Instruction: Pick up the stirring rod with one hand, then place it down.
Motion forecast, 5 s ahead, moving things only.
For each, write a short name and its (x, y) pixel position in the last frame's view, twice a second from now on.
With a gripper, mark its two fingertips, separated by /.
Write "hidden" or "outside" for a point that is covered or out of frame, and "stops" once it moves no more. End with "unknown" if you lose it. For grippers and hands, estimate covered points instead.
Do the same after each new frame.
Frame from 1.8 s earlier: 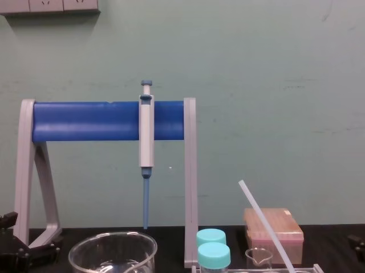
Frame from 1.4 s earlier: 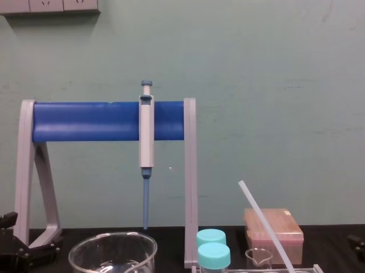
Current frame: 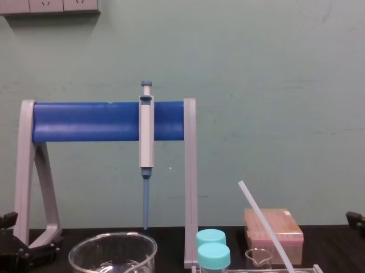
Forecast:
white translucent stirring rod: (279, 248) (279, 248) (279, 248) (279, 248) (279, 248) (279, 248) (279, 248) (278, 248) (284, 244) (293, 236) (307, 214)
right black gripper: (349, 219)/(364, 195) (326, 206)/(347, 181) (300, 201)/(322, 182) (278, 216)/(297, 196) (257, 227)/(277, 207) (246, 230)/(266, 213) (245, 227)/(260, 214) (246, 220)/(255, 213) (254, 211)/(260, 207) (267, 201)/(271, 198) (286, 173)/(290, 171)

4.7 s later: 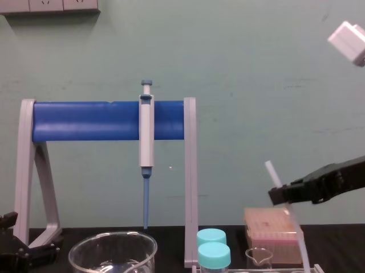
white translucent stirring rod: (297, 233) (313, 201) (323, 166) (325, 148) (326, 137) stops
right black gripper: (272, 197)/(276, 194) (295, 158)/(299, 156) (305, 120)/(309, 118) (308, 101)/(312, 100) (309, 89)/(313, 88) stops

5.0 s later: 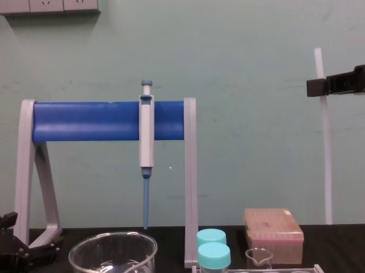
white translucent stirring rod: (327, 136) (331, 137) (309, 140) (306, 165) (303, 190) (300, 214) (297, 230) (296, 237) (296, 239) (311, 242) (313, 248)
right black gripper: (309, 88)/(313, 87) (313, 92)/(317, 91) (296, 93)/(300, 92) (293, 120)/(297, 118) (289, 147)/(295, 145) (286, 172)/(292, 169) (282, 190)/(287, 186) (276, 198)/(290, 192) (270, 201)/(298, 190) (292, 184)/(328, 170) (328, 183)/(359, 168)

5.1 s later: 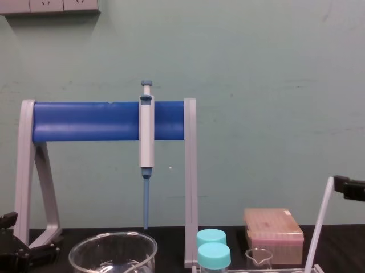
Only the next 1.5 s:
right black gripper: (336, 184)/(364, 169) (353, 208)/(364, 192) (343, 238)/(364, 220) (338, 250)/(364, 230)

